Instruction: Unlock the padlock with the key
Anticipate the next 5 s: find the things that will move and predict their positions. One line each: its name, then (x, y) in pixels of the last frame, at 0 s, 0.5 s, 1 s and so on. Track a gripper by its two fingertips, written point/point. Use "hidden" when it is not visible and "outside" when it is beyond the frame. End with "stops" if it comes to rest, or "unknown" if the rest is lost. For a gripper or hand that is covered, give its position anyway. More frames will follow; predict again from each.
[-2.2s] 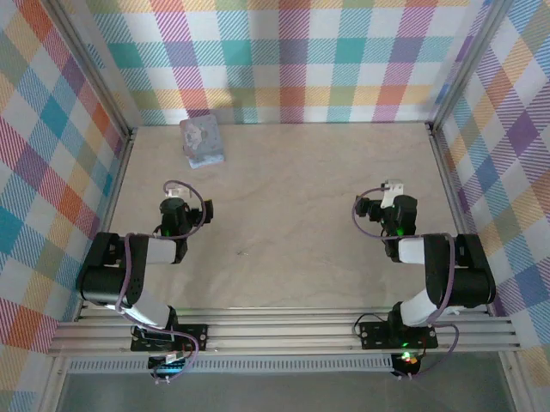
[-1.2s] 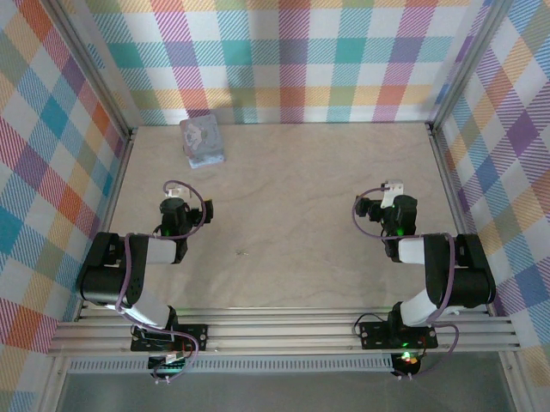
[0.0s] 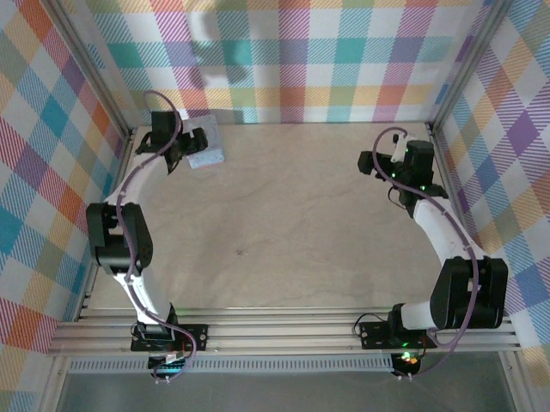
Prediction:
light blue tin box: (203, 141) (203, 141) (205, 151) (224, 173) (235, 183) (237, 186) (240, 191) (245, 195) (250, 199) (256, 203) (269, 202)
small blue padlock: hidden hidden hidden hidden (220, 199) (224, 202) (229, 207) (235, 212) (240, 217) (246, 221) (269, 222)
robot's left gripper: (169, 147)/(197, 139) (178, 157)/(194, 148) (191, 166)/(199, 159) (213, 197)/(221, 191) (231, 190)/(245, 185) (203, 170)/(218, 165) (212, 171)/(224, 165) (228, 193)/(239, 187) (215, 170)/(229, 164) (233, 195)/(245, 188) (245, 197)/(253, 191)
robot's right gripper: (365, 157)/(393, 162) (353, 178)/(373, 187) (337, 187)/(355, 193) (312, 187)/(329, 192) (296, 193)/(314, 199) (267, 202)/(287, 207) (256, 203)/(273, 209) (262, 203)/(281, 210) (268, 203)/(286, 212) (277, 201)/(291, 209) (288, 191)/(298, 198)

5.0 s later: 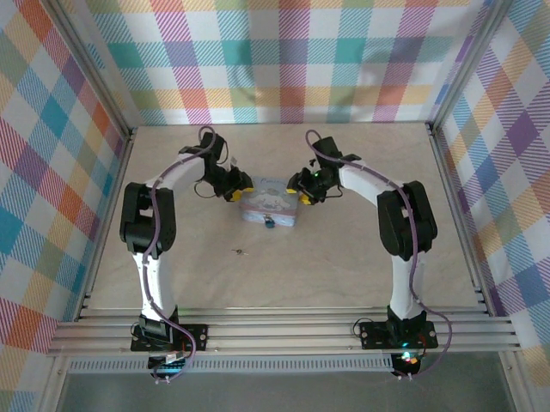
light blue tin box: (269, 202) (290, 191) (292, 188) stops
small blue padlock: (269, 222) (293, 211) (293, 207) (289, 207) (288, 207) (288, 207) hidden hidden hidden (288, 207) (288, 207)
small keys on a ring: (242, 252) (242, 252) (242, 252) (242, 252) (242, 252) (242, 252) (242, 252) (241, 253) (243, 247) (255, 218) (273, 180)
robot's left gripper: (244, 197)/(253, 191) (265, 192)/(273, 186) (267, 184)/(276, 179) (260, 184)/(274, 178) (226, 194)/(241, 189) (212, 259)/(220, 254) (229, 257)/(236, 251) (234, 256)/(242, 250) (241, 248)/(241, 248) (255, 209)/(256, 209) (269, 172)/(270, 172)
robot's right gripper: (288, 191)/(298, 199) (305, 173)/(315, 180) (307, 170)/(318, 179) (302, 167)/(317, 178) (306, 177)/(322, 188) (281, 220)/(297, 224) (281, 223)/(298, 227) (284, 221)/(301, 226) (285, 218)/(301, 224) (295, 195)/(306, 203) (277, 188)/(284, 189)

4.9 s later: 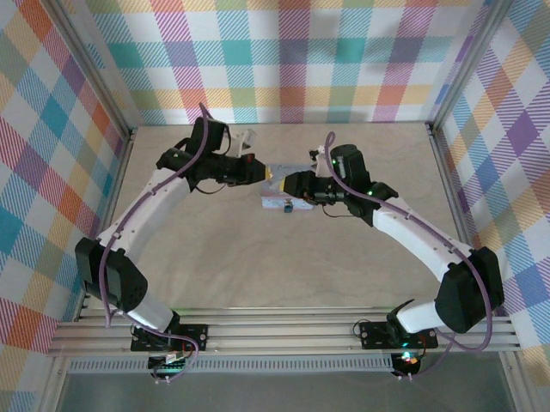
small keys on a ring: (272, 180) (274, 181) (276, 181) (277, 182) (276, 181) (274, 174) (272, 164) (272, 163) (273, 162) (273, 163) (269, 166)
robot's left gripper: (267, 175)/(267, 175) (272, 175)/(272, 175) (274, 178)/(274, 178) (274, 178)/(274, 178) (273, 177)/(274, 177) (262, 166)/(267, 164) (267, 158)/(270, 153) (268, 158)/(271, 154) (268, 162)/(270, 156) (272, 163)/(274, 158) (274, 162)/(274, 162)
robot's right gripper: (280, 187)/(288, 190) (278, 174)/(284, 175) (278, 163)/(282, 166) (274, 172)/(277, 175) (275, 172)/(275, 172) (273, 159)/(273, 159) (271, 156)/(272, 156) (272, 153)/(272, 153) stops

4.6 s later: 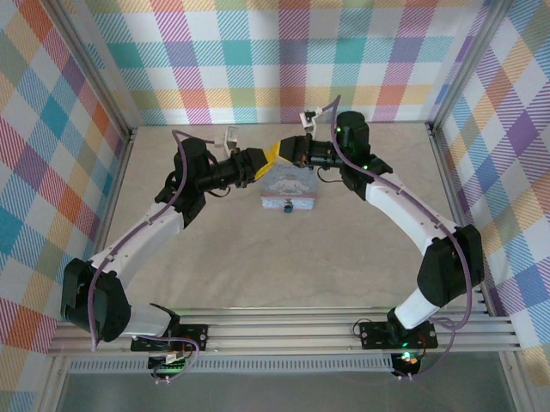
small keys on a ring: (273, 163) (268, 166) (263, 169) (259, 171) (263, 169) (268, 169) (266, 166) (264, 160) (268, 157) stops
robot's left gripper: (273, 162)/(274, 158) (274, 164)/(274, 163) (256, 177)/(256, 177) (253, 173)/(253, 173) (258, 172)/(258, 172) (263, 171)/(263, 171) (262, 171)/(263, 172) (240, 171)/(254, 174) (259, 159)/(263, 156) (266, 151)/(266, 146) (267, 152)/(268, 147)
robot's right gripper: (271, 150)/(271, 150) (271, 151)/(276, 156) (280, 151)/(290, 161) (268, 161)/(276, 172) (270, 160)/(275, 170) (265, 163)/(269, 171) (264, 163)/(264, 164) (266, 140)/(266, 140) (266, 141)/(267, 141) (266, 143)/(266, 142) (266, 138)/(267, 138)

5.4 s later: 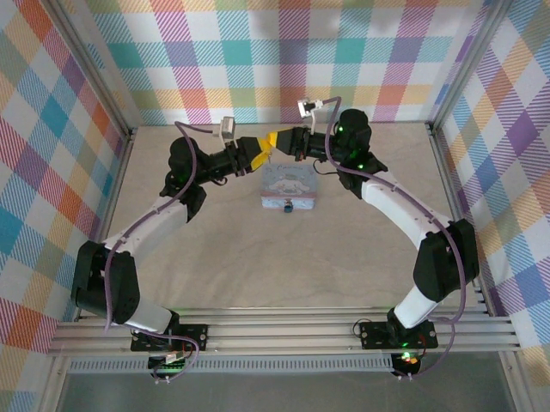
small keys on a ring: (270, 152) (269, 150) (269, 151) (269, 154) (269, 156) (269, 154) (272, 153) (272, 153) (272, 159) (269, 166) (262, 184)
robot's left gripper: (269, 150)/(269, 145) (271, 146)/(271, 142) (271, 146)/(271, 146) (271, 150)/(271, 150) (270, 152)/(270, 152) (266, 153)/(268, 149) (264, 147)/(265, 143) (273, 150)/(274, 147) (274, 153)/(274, 153) (268, 160)/(268, 160) (260, 179)/(260, 179)
robot's right gripper: (267, 137)/(267, 137) (268, 135)/(268, 134) (267, 138)/(270, 138) (268, 141)/(271, 145) (267, 144)/(267, 145) (267, 143)/(267, 144) (269, 137)/(269, 137) (269, 137)/(269, 138) (269, 138)/(269, 139) (285, 135)/(291, 140) (282, 172)/(291, 177)

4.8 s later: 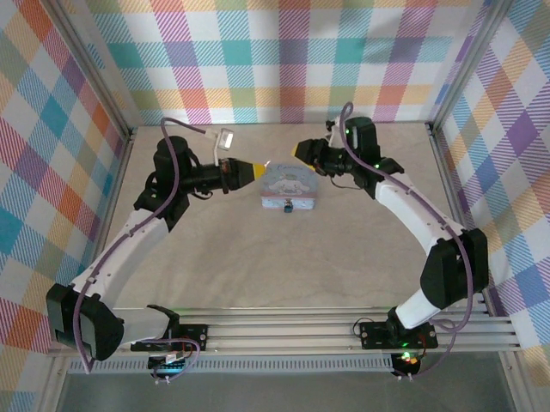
small keys on a ring: (265, 170) (257, 206) (252, 217) (249, 225) (247, 227) (245, 229) (245, 231) (252, 229) (259, 227) (267, 223) (272, 217)
robot's left gripper: (264, 169)/(264, 169) (255, 205)/(255, 205) (247, 222)/(247, 222) (247, 224)/(247, 224) (245, 226)/(245, 226) (244, 229)/(244, 229) (240, 231)/(240, 231) (242, 232)/(242, 232) (253, 228)/(253, 228) (266, 221)/(266, 221) (271, 216)/(271, 216)
robot's right gripper: (292, 153)/(299, 158) (271, 197)/(282, 201) (280, 208)/(292, 210) (284, 207)/(295, 208) (279, 205)/(291, 206) (280, 205)/(290, 206) (284, 203)/(290, 204) (284, 206)/(289, 207) (282, 206)/(287, 207) (279, 200)/(284, 203) (279, 199)/(284, 202)

